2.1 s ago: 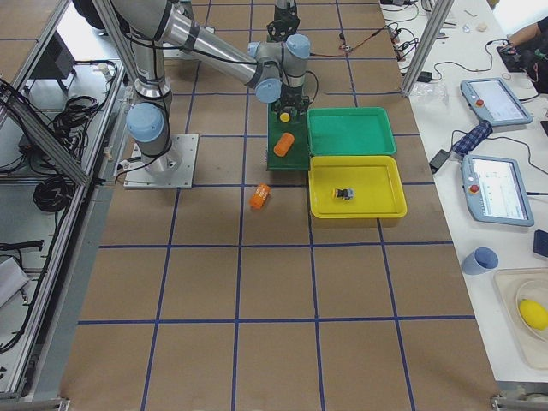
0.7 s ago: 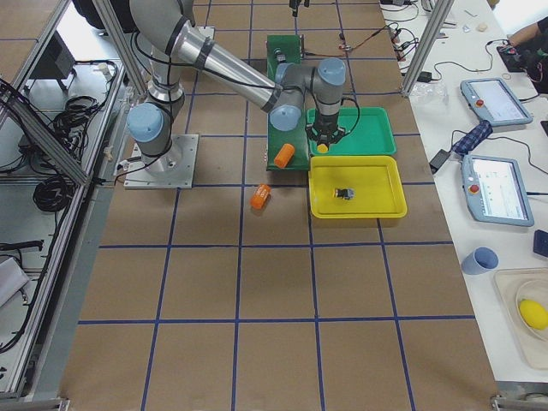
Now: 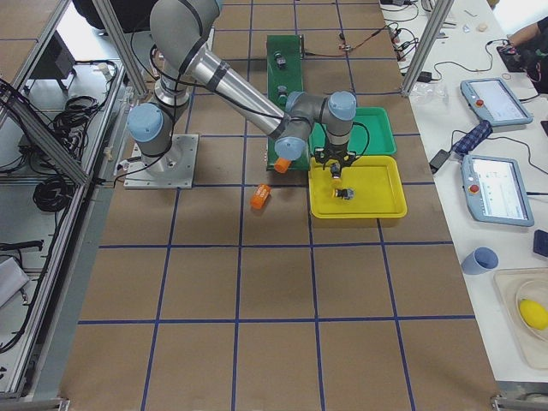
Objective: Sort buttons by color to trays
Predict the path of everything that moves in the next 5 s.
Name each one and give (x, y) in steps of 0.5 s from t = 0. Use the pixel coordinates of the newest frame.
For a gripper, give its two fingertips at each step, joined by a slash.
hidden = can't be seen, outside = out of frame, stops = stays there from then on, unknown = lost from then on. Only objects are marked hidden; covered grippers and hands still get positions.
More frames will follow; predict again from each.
orange cylinder: (283, 162) (277, 195) (276, 199) stops
green push button: (282, 93) hidden hidden hidden (283, 113) (284, 113) (287, 113) (296, 117) (313, 125) (331, 134) (330, 137)
right gripper: (325, 169)/(344, 169) (304, 148)/(331, 150) (292, 136)/(318, 137) (280, 125)/(305, 125) (274, 116)/(297, 116) (275, 113)/(295, 113) (280, 111)/(295, 111) (291, 114)/(302, 114) (308, 123)/(319, 123) (326, 132)/(337, 132) (305, 129)/(322, 129)

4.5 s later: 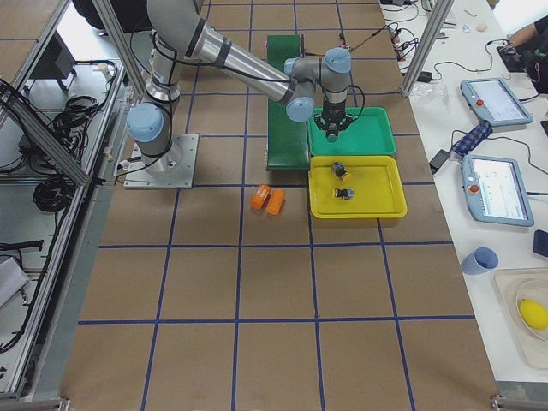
green push button: hidden hidden hidden hidden hidden (283, 106) (286, 106) (290, 106) (294, 105) (306, 111) (324, 122)
right gripper: (326, 132)/(337, 132) (305, 129)/(321, 128) (283, 126)/(305, 125) (273, 122)/(297, 121) (271, 119)/(295, 118) (270, 116)/(294, 115) (273, 113)/(295, 112) (280, 111)/(298, 110) (287, 109)/(301, 109) (295, 107)/(310, 107) (305, 106)/(326, 106)

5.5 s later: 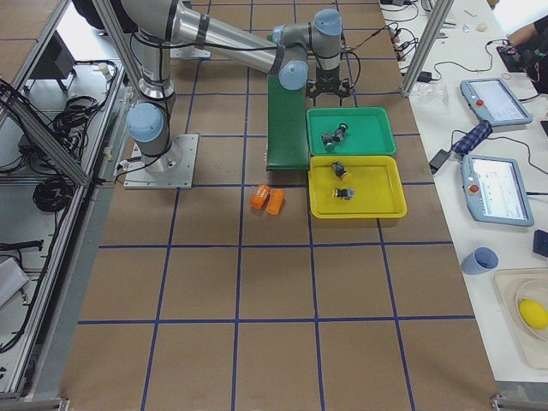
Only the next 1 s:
right gripper: (314, 105)/(341, 105) (308, 82)/(326, 85) (303, 59)/(310, 65)

